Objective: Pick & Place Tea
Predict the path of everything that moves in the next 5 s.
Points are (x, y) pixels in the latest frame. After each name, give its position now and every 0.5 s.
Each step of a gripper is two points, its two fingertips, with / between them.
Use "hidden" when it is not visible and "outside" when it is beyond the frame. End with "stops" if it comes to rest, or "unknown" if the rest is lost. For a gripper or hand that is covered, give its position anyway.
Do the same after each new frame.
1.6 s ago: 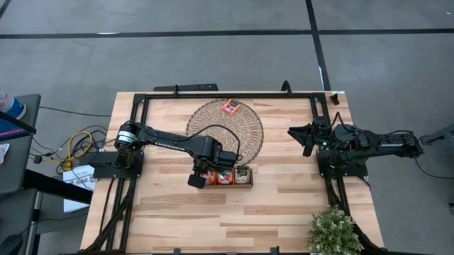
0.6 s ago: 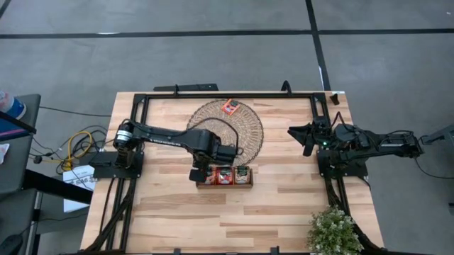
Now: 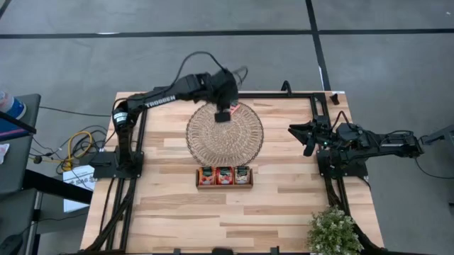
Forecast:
robot's left gripper: (230, 101)/(230, 105) (235, 87)/(236, 91) (209, 81)/(210, 83) (198, 76)/(199, 78) (188, 89)/(190, 92) (184, 100)/(186, 102) (183, 103)/(185, 105) stops
robot's right gripper: (288, 129)/(289, 126) (288, 128)/(289, 125) (270, 104)/(272, 101) (245, 85)/(248, 82) (233, 89)/(236, 86) (231, 96)/(236, 92) (229, 100)/(235, 96) (230, 102)/(236, 98) stops

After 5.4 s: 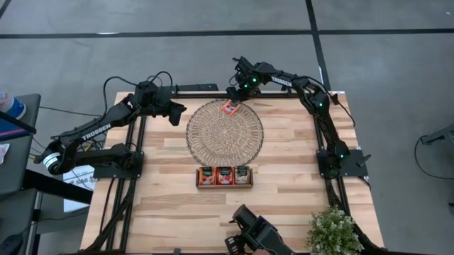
robot's right gripper: (232, 103)/(238, 102) (227, 101)/(233, 102) (222, 100)/(227, 101) (230, 100)/(234, 99) (230, 103)/(235, 103) (219, 102)/(223, 102) (223, 99)/(224, 99) (232, 96)/(232, 96) (232, 106)/(232, 106) (240, 111)/(240, 111) (243, 108)/(243, 108)

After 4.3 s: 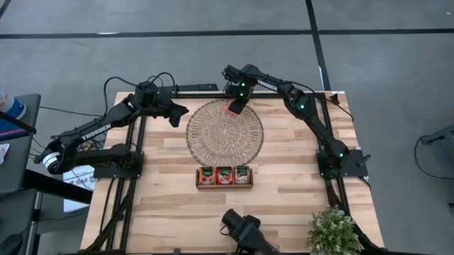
robot's right gripper: (237, 110)/(237, 110) (244, 112)/(244, 112) (235, 101)/(235, 101) (237, 98)/(238, 97) (239, 102)/(246, 99) (240, 105)/(247, 102) (239, 109)/(245, 106) (239, 111)/(245, 108) (242, 109)/(244, 108) (244, 108)/(244, 108) (245, 105)/(245, 105)

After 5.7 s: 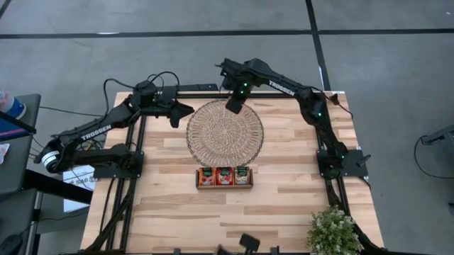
orange tea packet: hidden (222, 117) (221, 133) (222, 135) (221, 135) (221, 135) (221, 135) (221, 136) (221, 137) (220, 140) (214, 148)
robot's left gripper: (193, 108)/(194, 110) (199, 114)/(200, 116) (216, 122)/(216, 125) (218, 126)/(218, 128) (218, 124)/(218, 127) (225, 127)/(225, 130) (224, 130)/(225, 133) (224, 127)/(224, 129) (224, 128)/(224, 128) (224, 128)/(224, 128) (214, 142)/(214, 142)
robot's right gripper: (238, 101)/(238, 101) (230, 115)/(230, 115) (228, 131)/(228, 131) (229, 131)/(229, 131) (229, 131)/(229, 131) (227, 132)/(227, 132) (228, 131)/(228, 131) (229, 131)/(229, 131) (229, 131)/(229, 131) (230, 133)/(230, 130) (237, 129)/(237, 123)

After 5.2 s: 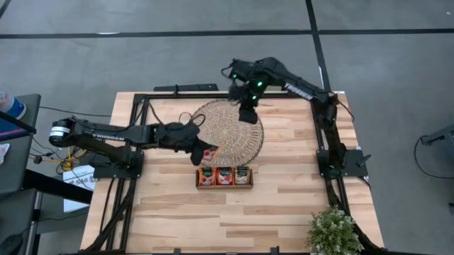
orange tea packet: (211, 153) (211, 160) (210, 168) (206, 178) stops
robot's left gripper: (212, 146)/(212, 146) (213, 153)/(213, 153) (212, 161)/(212, 161) (205, 173)/(205, 173) (205, 168)/(205, 168) stops
robot's right gripper: (239, 123)/(239, 117) (264, 104)/(263, 99) (282, 121)/(283, 117) (297, 124)/(297, 120) (299, 126)/(299, 122) (299, 126)/(299, 123) (296, 132)/(295, 128) stops

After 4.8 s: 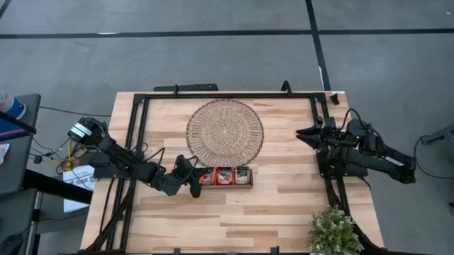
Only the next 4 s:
robot's left gripper: (208, 170)/(208, 170) (207, 170)/(208, 171) (206, 167)/(209, 173) (204, 159)/(207, 165) (208, 166)/(210, 171) stops

